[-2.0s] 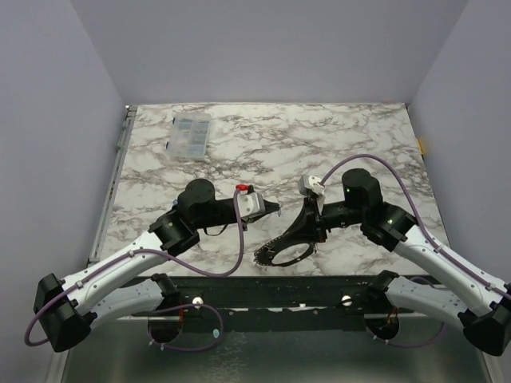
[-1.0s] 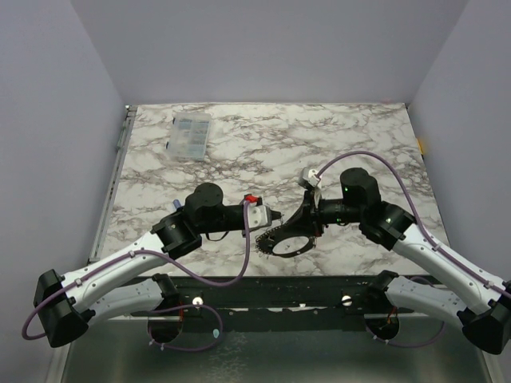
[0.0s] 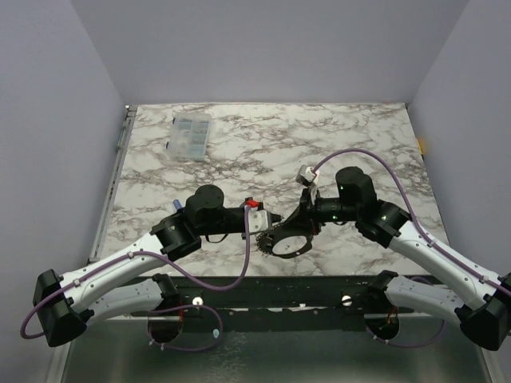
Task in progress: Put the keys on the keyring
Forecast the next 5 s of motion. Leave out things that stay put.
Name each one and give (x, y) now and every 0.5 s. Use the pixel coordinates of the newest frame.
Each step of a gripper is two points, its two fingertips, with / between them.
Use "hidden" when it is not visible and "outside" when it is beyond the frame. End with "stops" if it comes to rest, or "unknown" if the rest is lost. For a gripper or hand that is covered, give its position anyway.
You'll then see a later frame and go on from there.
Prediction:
large metal keyring holder: (287, 239) (287, 237) (287, 236) (287, 235) (287, 231) (287, 227) (288, 226) (290, 226) (291, 225) stops
robot's left gripper: (282, 219)/(282, 219) (281, 221)/(281, 221) (281, 220)/(281, 220) (280, 216)/(281, 223) (278, 210)/(280, 225) (281, 207)/(284, 218) (288, 208)/(290, 216) (290, 210)/(292, 219) (289, 212)/(291, 224) (290, 218)/(291, 221) (291, 218)/(291, 222)
robot's right gripper: (283, 226)/(283, 225) (283, 223)/(284, 223) (283, 221)/(284, 221) (283, 220)/(284, 219) (283, 217)/(283, 216) (286, 215)/(286, 214) (287, 214)/(287, 213) (290, 218)/(290, 217) stops

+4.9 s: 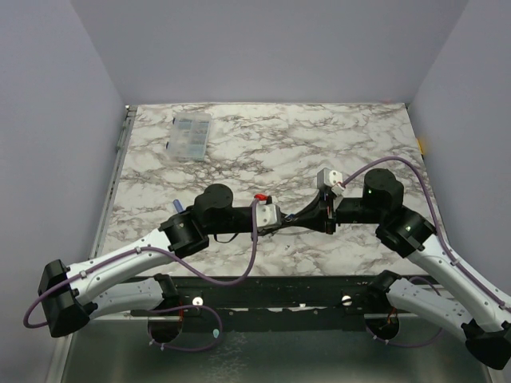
large metal keyring holder: (291, 221) (290, 222) (289, 223) (288, 223) (285, 222) (282, 221) (280, 222) (277, 221) (274, 222) (268, 238) (270, 211)
key with blue tag: (288, 217) (291, 217) (293, 216) (294, 215) (293, 215) (293, 215) (290, 217) (289, 215) (288, 211) (287, 210) (287, 203)
robot's left gripper: (291, 218)/(291, 221) (290, 220)/(290, 223) (289, 222)/(289, 224) (289, 220)/(289, 222) (289, 218)/(289, 220) (287, 220)/(288, 222) (287, 220)/(288, 221) (286, 218)/(286, 220) (284, 214)/(284, 216) (286, 212)/(286, 213) (286, 207)/(287, 208)
robot's right gripper: (291, 221)/(291, 220) (294, 229)/(295, 219) (295, 228)/(295, 221) (303, 226)/(304, 217) (298, 226)/(299, 214) (294, 229)/(294, 219) (296, 229)/(298, 215) (298, 229)/(300, 214) (301, 229)/(304, 210) (296, 226)/(298, 205) (292, 228)/(294, 206)

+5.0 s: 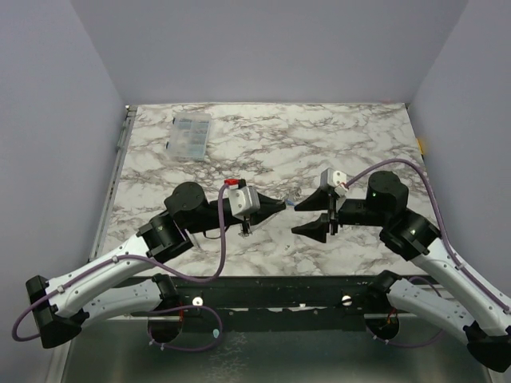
large metal keyring holder: (270, 211) (275, 215) (279, 205) (280, 196) (282, 194) (282, 200) (284, 215) (286, 226) (288, 234) (292, 237) (292, 240)
key with blue tag: (287, 203) (281, 176) (279, 169) (282, 164) (281, 163) (276, 173) (267, 240) (266, 244) (267, 244) hidden (267, 244)
robot's left gripper: (286, 204)/(286, 205) (281, 177)/(282, 178) (280, 170)/(281, 171) (282, 165)/(282, 166) (281, 164)/(282, 164) (271, 168)/(279, 173) (256, 176)/(272, 187) (276, 192)/(281, 218) (293, 213)/(292, 229) (302, 221)/(298, 242) (302, 218)/(300, 233)
robot's right gripper: (292, 229)/(294, 208) (289, 222)/(294, 205) (283, 213)/(290, 195) (280, 201)/(284, 190) (278, 188)/(278, 188) (282, 197)/(282, 197) (289, 212)/(289, 212) (290, 221)/(290, 221) (292, 228)/(292, 228) (294, 229)/(294, 229) (295, 233)/(295, 233)

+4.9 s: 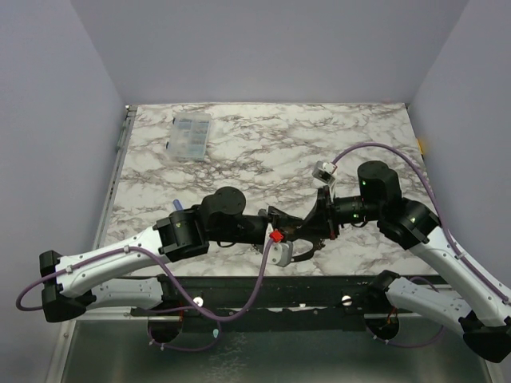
large metal keyring holder: (292, 240) (293, 240) (293, 237) (294, 234) (296, 232) (297, 233) (299, 235) (301, 238) (302, 241) (304, 238) (301, 242)
robot's left gripper: (302, 220)/(300, 235) (300, 213)/(300, 222) (300, 219)/(300, 219) (303, 217)/(303, 217) (301, 220)/(301, 220) (302, 218)/(302, 218) (304, 219)/(304, 219) (304, 218)/(304, 218) (295, 195)/(303, 227) (276, 199)/(285, 231) (304, 231)/(305, 245)
robot's right gripper: (295, 233)/(295, 233) (296, 233)/(296, 233) (296, 232)/(296, 232) (300, 227)/(300, 227) (298, 227)/(298, 227) (297, 231)/(298, 221) (295, 230)/(297, 216) (295, 223)/(295, 221) (300, 228)/(300, 227) (303, 229)/(303, 227) (303, 238)/(303, 236)

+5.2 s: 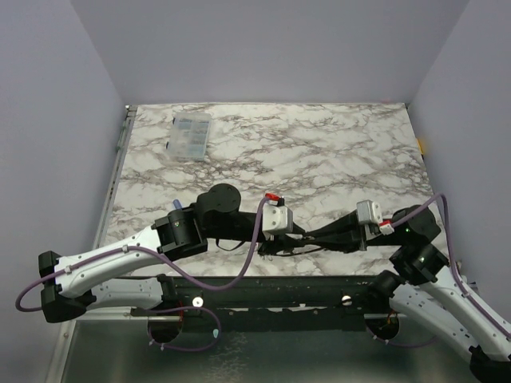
large metal keyring holder: (300, 243) (303, 242) (302, 239) (299, 235) (299, 236) (300, 237) (301, 238) (304, 233) (317, 208) (324, 206) (325, 209)
robot's left gripper: (306, 235)/(306, 244) (306, 233)/(306, 248) (299, 237)/(299, 239) (293, 237)/(294, 238) (292, 238)/(292, 239) (292, 237)/(292, 239) (293, 237)/(293, 240) (283, 213)/(292, 249) (260, 219)/(277, 244) (254, 234)/(266, 239) (263, 238)/(270, 240)
robot's right gripper: (303, 239)/(303, 237) (307, 238)/(306, 236) (306, 232)/(306, 230) (305, 237)/(305, 230) (306, 237)/(305, 232) (307, 236)/(306, 231) (307, 235)/(307, 233) (309, 226)/(309, 225) (323, 202)/(324, 201) (331, 202)/(331, 201) (332, 204)/(333, 203)

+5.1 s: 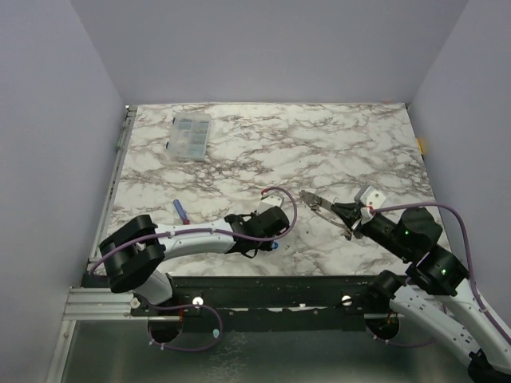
large metal keyring holder: (325, 210) (324, 212) (321, 211) (312, 205) (308, 179) (308, 168) stops
key with blue tag: (267, 244) (268, 244) (272, 237) (282, 218) (296, 201) (299, 189) (300, 183) (300, 183) (301, 183) hidden hidden
robot's left gripper: (263, 238)/(269, 241) (266, 242)/(266, 242) (272, 226)/(272, 226) (282, 213)/(282, 213) (301, 192)/(301, 192) (299, 181)/(299, 181) (300, 174)/(300, 174) (302, 173)/(302, 173) (302, 173)/(302, 173) (304, 175)/(304, 175) (307, 179)/(309, 181)
robot's right gripper: (332, 205)/(333, 204) (332, 207)/(332, 207) (327, 208)/(328, 207) (316, 203)/(316, 202) (310, 173)/(311, 172) (304, 170)/(304, 169) stops

